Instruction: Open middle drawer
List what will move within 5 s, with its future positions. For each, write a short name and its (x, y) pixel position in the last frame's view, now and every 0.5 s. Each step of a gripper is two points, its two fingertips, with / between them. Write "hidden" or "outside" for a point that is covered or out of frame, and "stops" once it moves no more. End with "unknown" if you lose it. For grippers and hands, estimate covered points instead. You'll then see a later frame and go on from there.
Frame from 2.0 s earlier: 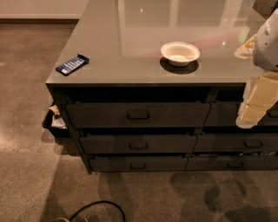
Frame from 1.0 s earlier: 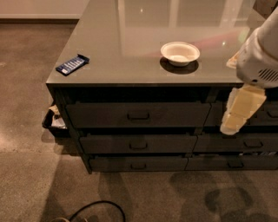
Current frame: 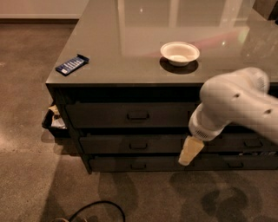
robot gripper: (193, 119)/(182, 163) (184, 125)/(174, 169) (174, 131)/(166, 174) (167, 136)/(161, 176) (167, 136)/(161, 174) (167, 136)/(161, 172) (165, 134)/(159, 170) (159, 132)/(154, 167) (157, 132)/(152, 165) (157, 134)/(151, 161) (156, 135)/(152, 153)

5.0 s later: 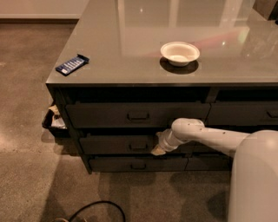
dark gray drawer with metal handle: (138, 145) (138, 148) (138, 151) (138, 149) (138, 149) (138, 150) (138, 151) (138, 152) (138, 154) (138, 156) (138, 158)
robot gripper: (156, 135)/(152, 153) (155, 142)/(153, 154) (154, 148)/(153, 156) (157, 143)/(155, 163) (164, 142)/(157, 179) (165, 146)/(157, 181) (165, 147)/(157, 173) (164, 149)/(159, 167) (163, 152)/(159, 165) (161, 156)/(159, 167) (161, 163)/(159, 170)

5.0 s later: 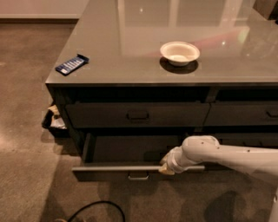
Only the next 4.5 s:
dark gray drawer with metal handle: (138, 158) (139, 162) (139, 162) (139, 162) (139, 162) (139, 162) (139, 162) (139, 165) (139, 168) (139, 170)
robot gripper: (161, 163)/(159, 170) (163, 169)/(161, 183) (170, 167)/(165, 200) (174, 165)/(167, 211) (175, 166)/(168, 212) (175, 166)/(168, 209) (175, 166)/(167, 204) (174, 172)/(168, 202) (172, 179)/(170, 199) (172, 183)/(170, 197)

